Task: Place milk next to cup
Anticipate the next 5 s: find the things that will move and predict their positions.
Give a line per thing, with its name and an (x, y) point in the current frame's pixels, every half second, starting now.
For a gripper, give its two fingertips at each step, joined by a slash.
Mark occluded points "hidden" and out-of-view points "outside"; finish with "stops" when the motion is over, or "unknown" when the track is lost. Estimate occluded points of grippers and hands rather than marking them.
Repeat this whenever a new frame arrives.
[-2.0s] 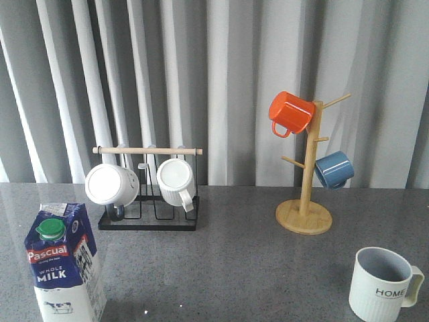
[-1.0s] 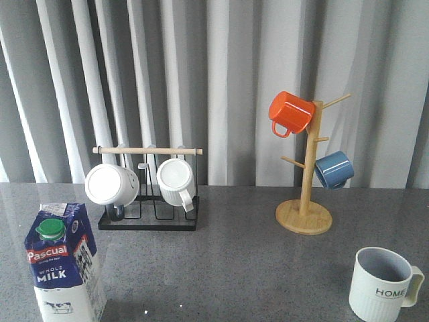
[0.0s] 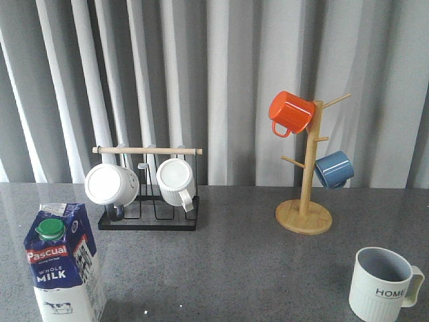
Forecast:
robot's left gripper: outside outside outside outside/(7, 227) stops
robot's right gripper: outside outside outside outside outside outside (424, 281)/outside outside (428, 307)/outside (428, 305)/outside (423, 294)/outside

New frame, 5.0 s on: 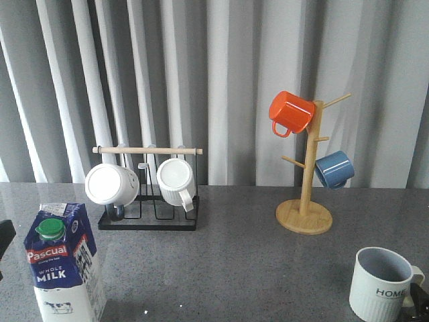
white HOME mug: (383, 284) (383, 284) (390, 284) (389, 278) (378, 272) (326, 267) (274, 261) (268, 270) (264, 274) (262, 276) (257, 276)
robot's right gripper: (423, 294)/outside (415, 289)/outside (424, 285)/outside (426, 281)/(428, 281) (424, 268)/(426, 269) (349, 246)/(351, 245) (303, 250)/(306, 250) (300, 262)/(303, 263) (291, 268)/(295, 268) (287, 272)/(295, 273) (278, 275)/(295, 275)

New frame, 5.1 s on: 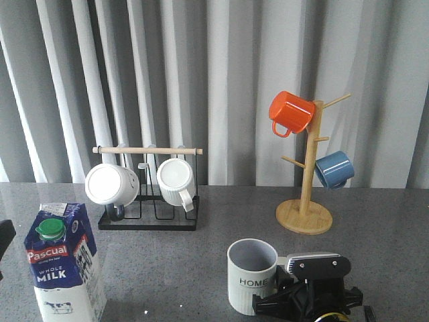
robot's left gripper: outside/(4, 227) outside/(4, 227) outside/(4, 227) outside/(4, 227) outside/(4, 227) outside/(4, 227) outside/(4, 227) outside/(4, 227) outside/(4, 224) outside/(17, 232) outside/(36, 243)
robot's right gripper: (277, 274)/(294, 273) (295, 286)/(314, 283) (324, 273)/(343, 269) (416, 257)/(416, 257) outside outside stops

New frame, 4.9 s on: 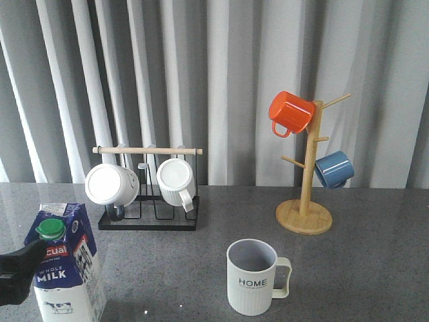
robot's left gripper: outside/(36, 246) (32, 243)/(70, 253) (28, 257)/(65, 262) (4, 250)/(45, 255) (4, 250)/(45, 255) (14, 250)/(54, 254) (27, 251)/(65, 252) (38, 239)/(74, 241) (41, 239)/(77, 241) (46, 234)/(82, 236) (50, 237)/(86, 239)

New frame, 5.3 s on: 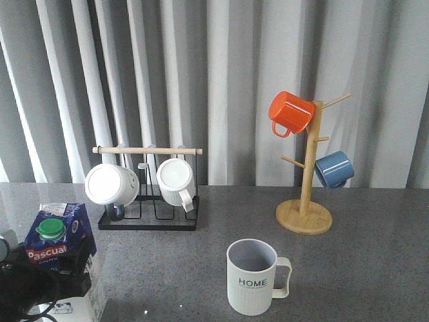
blue and white milk carton: (66, 266) (68, 266) (69, 265) (69, 262) (92, 257) (153, 256) (189, 259) (178, 256) stops
robot's left gripper: (51, 237)/(86, 240) (48, 237)/(83, 239) (52, 237)/(75, 238) (55, 237)/(78, 238) (60, 224)/(84, 225) (133, 224)/(156, 227) (181, 226)/(203, 231) (165, 221)/(188, 224) (168, 224)/(191, 227) (165, 226)/(202, 229) (150, 210)/(187, 212)

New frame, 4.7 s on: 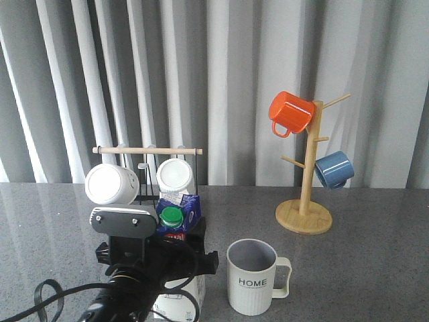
robot's left gripper: (163, 218)/(200, 221) (150, 189)/(190, 192) (113, 165)/(120, 167) (73, 174)/(73, 174) (124, 199)/(124, 199) outside outside outside outside outside outside

